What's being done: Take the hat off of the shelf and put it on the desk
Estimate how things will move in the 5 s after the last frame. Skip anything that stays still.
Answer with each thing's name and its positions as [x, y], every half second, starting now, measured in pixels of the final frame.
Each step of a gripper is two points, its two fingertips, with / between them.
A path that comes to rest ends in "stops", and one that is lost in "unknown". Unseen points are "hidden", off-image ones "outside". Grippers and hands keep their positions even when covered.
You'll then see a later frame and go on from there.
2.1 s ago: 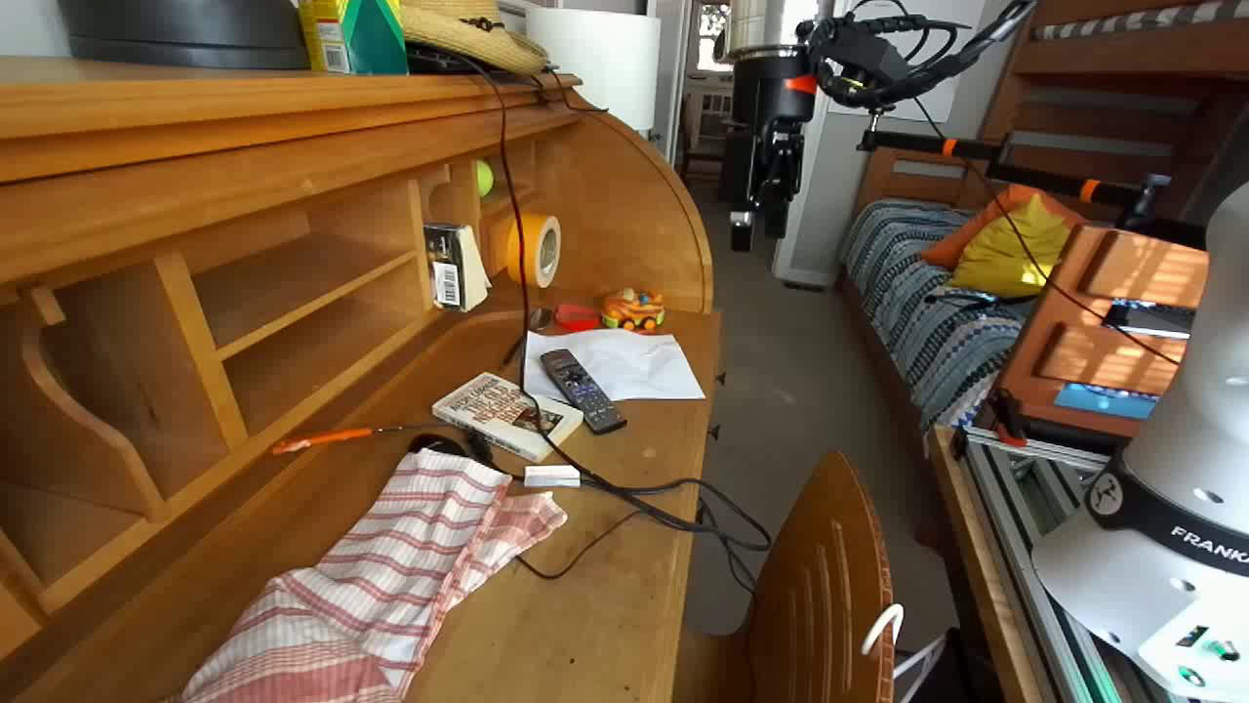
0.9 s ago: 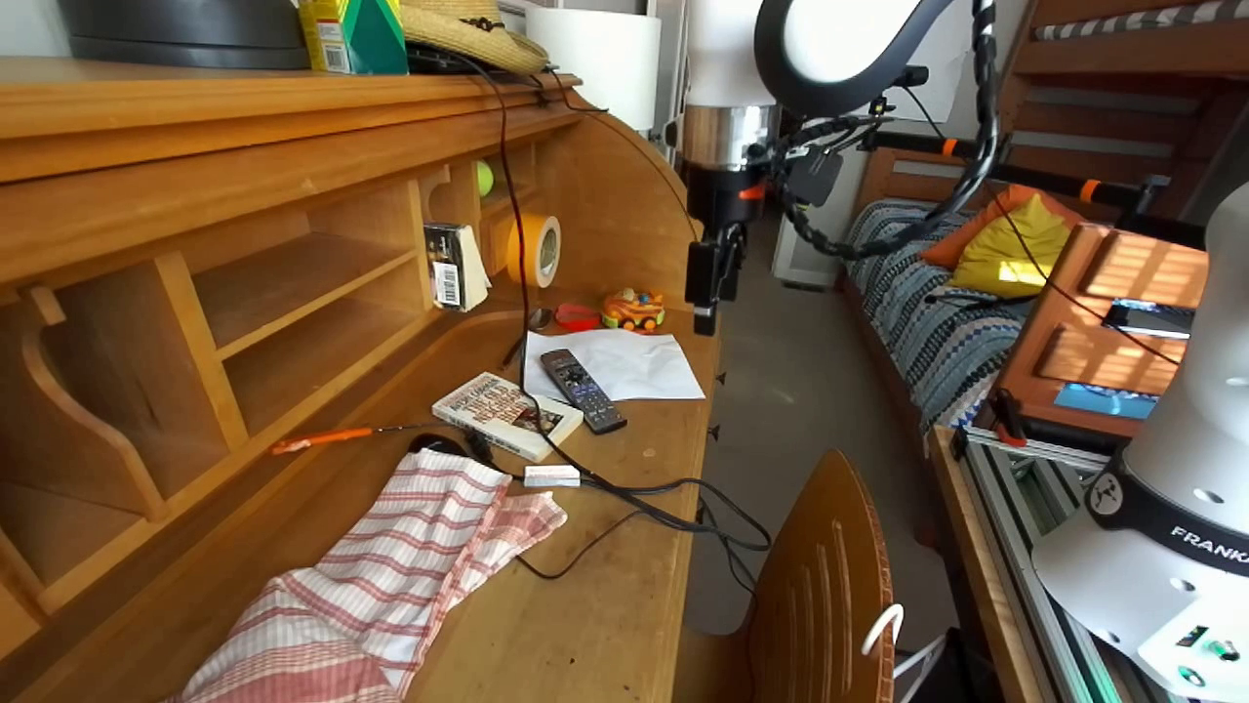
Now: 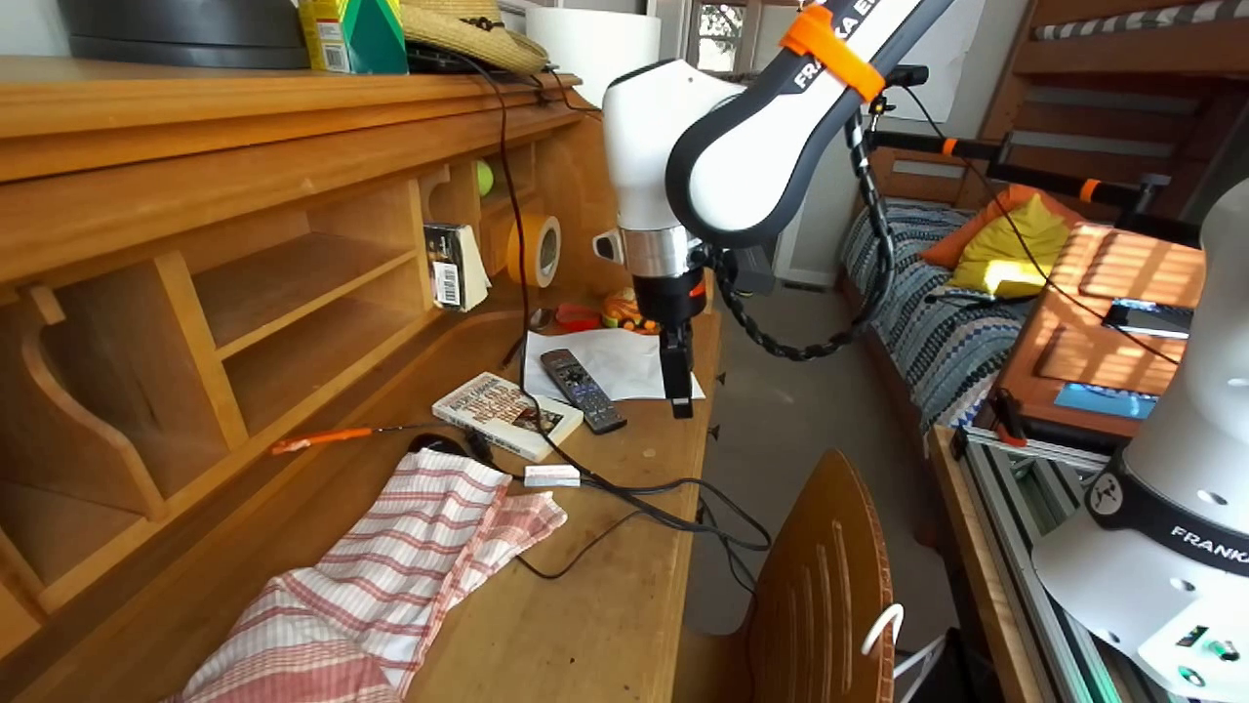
black power cord with white tag: [582, 461] [582, 461] [582, 461] [581, 460] [580, 454] [578, 448] [571, 434] [558, 342] [548, 283] [511, 227] [506, 119]
gripper: [683, 371]/[684, 413] [677, 371]/[678, 413] [633, 402]/[634, 450] [608, 430]/[611, 480] [601, 454]/[603, 491] [597, 475]/[598, 481] [590, 467]/[590, 472] [576, 352]/[575, 356] [576, 293]/[576, 298] [546, 209]/[547, 215] [580, 37]/[580, 43]

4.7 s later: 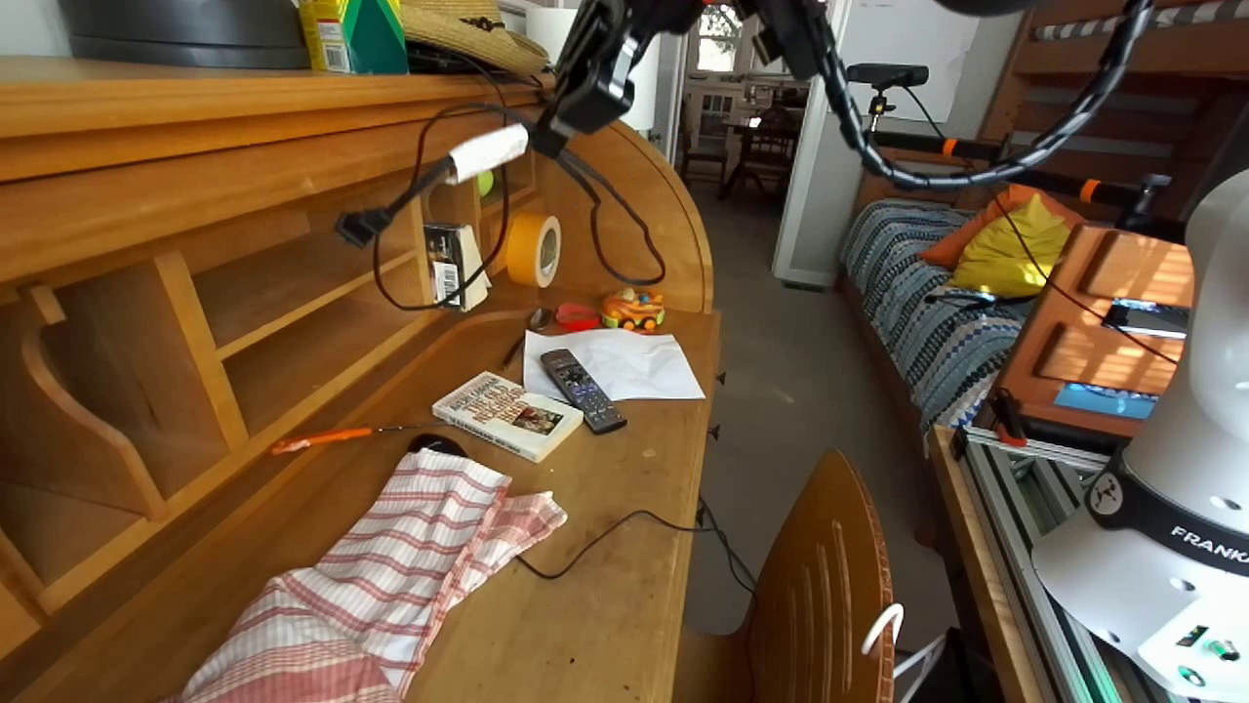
black power cord with white tag: [490, 172] [514, 93] [498, 71] [480, 53] [462, 38] [449, 34] [441, 32] [437, 31] [437, 31] [440, 30] [449, 29]
gripper: [541, 139]/[541, 145] [601, 18]/[601, 23] [597, 12]/[598, 18] outside outside outside outside outside outside outside outside

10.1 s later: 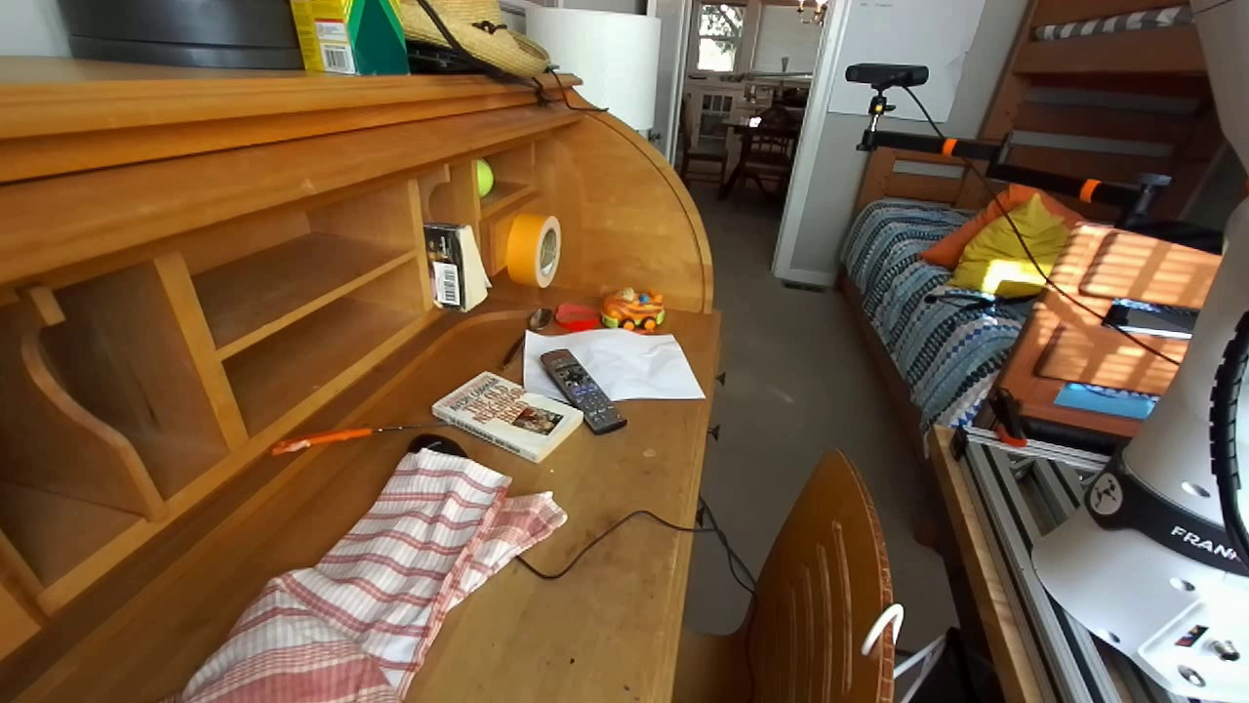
black power cord with white tag: [443, 27] [443, 27] [443, 27] [443, 27] [443, 27] [444, 27] [445, 27] [448, 27] [467, 29] stops
gripper: outside outside outside outside outside outside/[486, 15] outside/[471, 5] outside outside outside outside

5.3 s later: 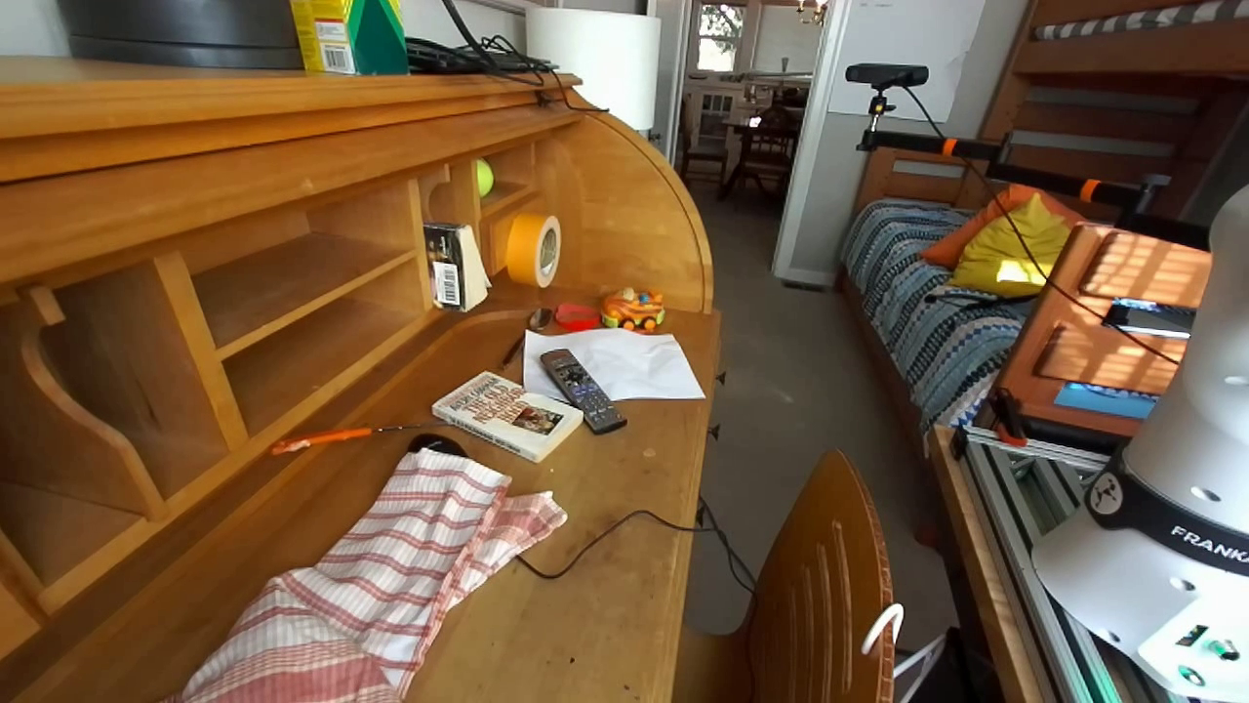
straw hat: hidden [697, 12] [725, 103] [705, 175] [637, 195] [571, 199] [571, 215] [578, 308] [554, 393] [548, 426] [567, 425]
gripper: outside outside [736, 49]/[738, 52] [733, 151]/[735, 153] [637, 152]/[639, 155] [576, 146]/[579, 149] [581, 174]/[584, 177] [594, 261]/[597, 263] [570, 348]/[575, 350] [557, 374]/[584, 384] [543, 342]/[609, 362]

